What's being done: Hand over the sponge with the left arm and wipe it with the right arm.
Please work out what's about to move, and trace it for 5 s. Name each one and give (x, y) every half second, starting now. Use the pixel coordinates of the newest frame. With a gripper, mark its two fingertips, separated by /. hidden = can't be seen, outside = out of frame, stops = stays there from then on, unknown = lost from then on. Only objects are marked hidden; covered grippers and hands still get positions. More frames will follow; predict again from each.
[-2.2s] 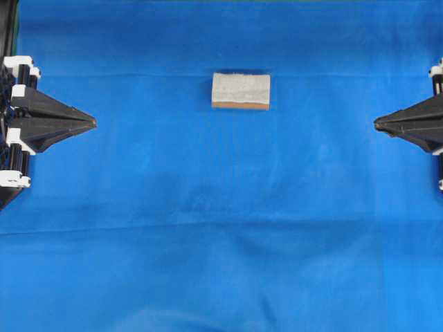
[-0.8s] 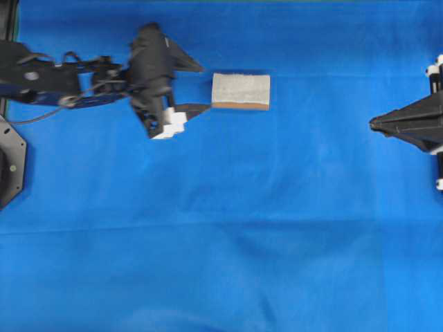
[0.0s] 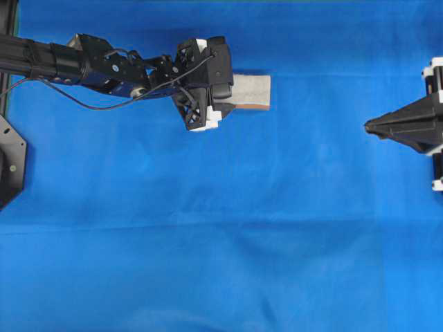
white and orange sponge: (241, 91) (239, 93) (238, 129) (237, 164) (237, 164) (236, 163) (235, 160) (235, 158) (236, 157) (237, 156) (238, 161)
robot's left gripper: (230, 68)/(235, 110) (230, 83)/(232, 103) (230, 114)/(232, 136) (226, 149)/(228, 171) (226, 149)/(227, 172) (226, 149)/(227, 168) (225, 148)/(227, 168) (225, 147)/(227, 165) (221, 130)/(225, 177) (178, 119)/(179, 169) (172, 118)/(173, 168)
robot's right gripper: (373, 137)/(371, 120) (372, 137)/(370, 120) (365, 135)/(364, 118) (354, 134)/(353, 118) (307, 171)/(303, 119) (260, 186)/(257, 132) (238, 182)/(238, 133) (237, 175)/(237, 140) (241, 167)/(241, 145) (245, 167)/(245, 145) (244, 170)/(244, 148)

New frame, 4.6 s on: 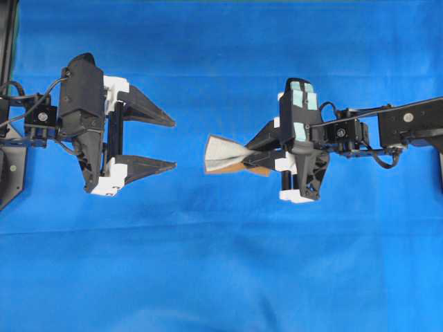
white and orange sponge: (237, 156) (238, 162) (239, 167) (242, 148) (244, 115) (241, 174) (242, 170) (247, 127) (243, 156) (243, 171) (245, 167)
robot's right gripper: (245, 167)/(245, 145) (244, 173)/(244, 152) (244, 183)/(244, 164) (248, 150)/(251, 131) (251, 122)/(255, 105) (249, 196)/(250, 178) (249, 187)/(250, 168) (255, 123)/(258, 105) (251, 165)/(252, 147) (254, 226)/(253, 206) (251, 170)/(253, 151)

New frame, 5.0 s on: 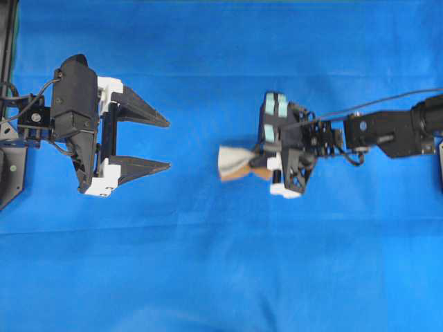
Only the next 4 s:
white and orange sponge: (245, 163) (245, 157) (246, 151) stops
robot's left gripper: (168, 119)/(168, 169) (168, 119)/(168, 169) (168, 119)/(168, 169) (167, 119)/(167, 169) (167, 119)/(167, 169) (168, 120)/(168, 169) (149, 117)/(148, 167) (97, 108)/(92, 162) (68, 115)/(62, 168)
robot's right gripper: (251, 166)/(253, 148) (251, 154)/(253, 135) (250, 171)/(253, 131) (248, 170)/(251, 128) (258, 164)/(261, 116) (261, 172)/(262, 120) (284, 165)/(285, 110) (358, 154)/(357, 95) (398, 157)/(398, 102)

